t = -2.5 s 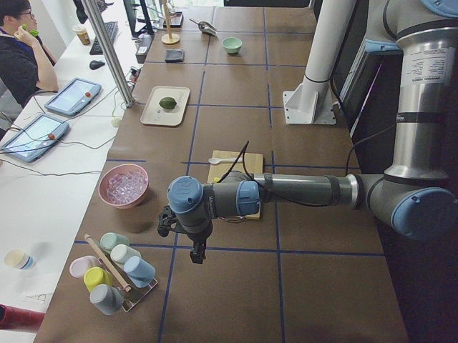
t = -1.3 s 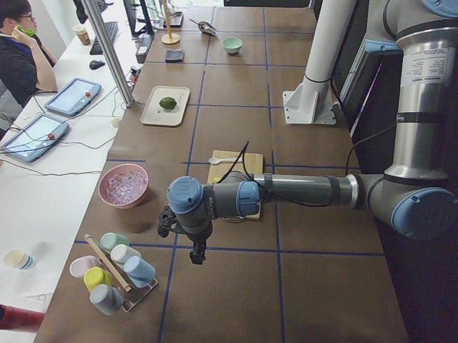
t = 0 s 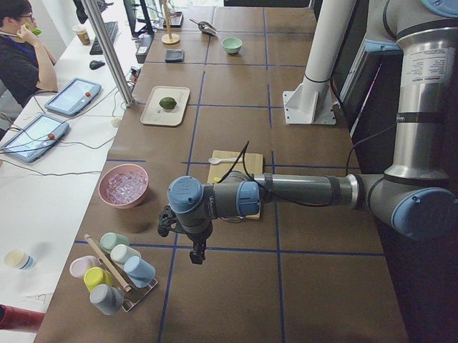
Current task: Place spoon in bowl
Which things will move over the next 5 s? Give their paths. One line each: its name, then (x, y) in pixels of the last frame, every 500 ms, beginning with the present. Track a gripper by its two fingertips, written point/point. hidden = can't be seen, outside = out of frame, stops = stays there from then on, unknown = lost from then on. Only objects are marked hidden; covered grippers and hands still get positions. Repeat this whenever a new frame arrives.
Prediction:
green bowl: (232, 46) (232, 46) (232, 46) (232, 46) (232, 46) (231, 45) (229, 45) (225, 54) (225, 68) (231, 87) (235, 97)
robot's right gripper: (229, 5)/outside (224, 4)/outside (221, 14)/(222, 9) (227, 32)/(228, 28) (231, 40)/(233, 35) (232, 42)/(233, 40) (232, 39)/(232, 39) (227, 44)/(227, 44) (227, 69)/(227, 69) (234, 85)/(234, 84) (238, 91)/(238, 91)

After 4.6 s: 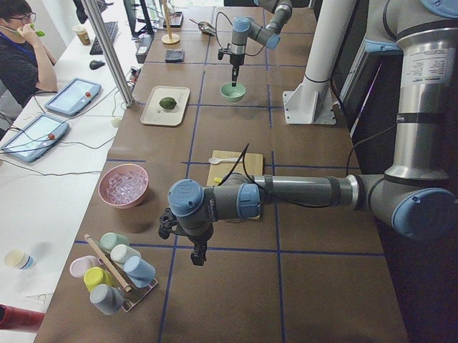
robot's left gripper: (204, 259)/(209, 233) (204, 259)/(210, 233) (203, 259)/(209, 232) (199, 231)/(206, 207) (216, 179)/(219, 159) (222, 158)/(223, 143) (223, 164)/(223, 149) (224, 168)/(224, 155) (225, 168)/(225, 156) (226, 166)/(226, 160) (229, 162)/(229, 160)
robot's right gripper: (235, 87)/(235, 86) (238, 92)/(238, 91) (236, 93)/(237, 87) (230, 77)/(232, 69) (220, 50)/(220, 41) (217, 29)/(216, 20) (220, 17)/(218, 10) stops

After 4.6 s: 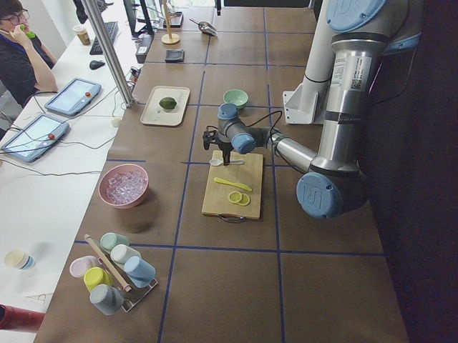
white spoon: (225, 161) (229, 154) (233, 131) (237, 106) (240, 91) (241, 95) (243, 98) (242, 98) (241, 99) hidden hidden
robot's left gripper: (227, 166)/(227, 162) (230, 158)/(230, 156) (232, 123)/(232, 121) (240, 94)/(239, 92) (240, 95)/(240, 92) (243, 95)/(243, 93) (243, 97)/(242, 89) (237, 100)/(235, 87) (226, 121)/(229, 107) (211, 158)/(216, 142) (198, 215)/(206, 193)
robot's right gripper: (221, 16)/(219, 9) (221, 16)/(219, 9) (225, 15)/(223, 8) (228, 11)/(227, 5) (229, 11)/(227, 5) (229, 11)/(227, 5) (229, 11)/(227, 5) (229, 10)/(227, 4) (231, 2)/outside outside outside

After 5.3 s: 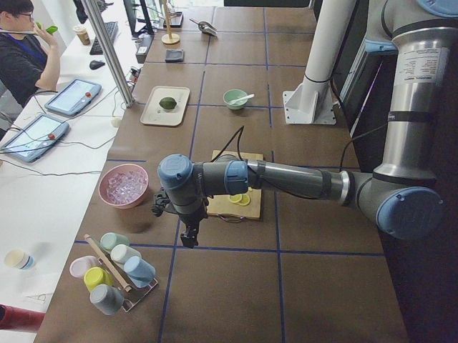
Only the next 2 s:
robot's left gripper: (195, 241)/(204, 217) (204, 254)/(212, 229) stops

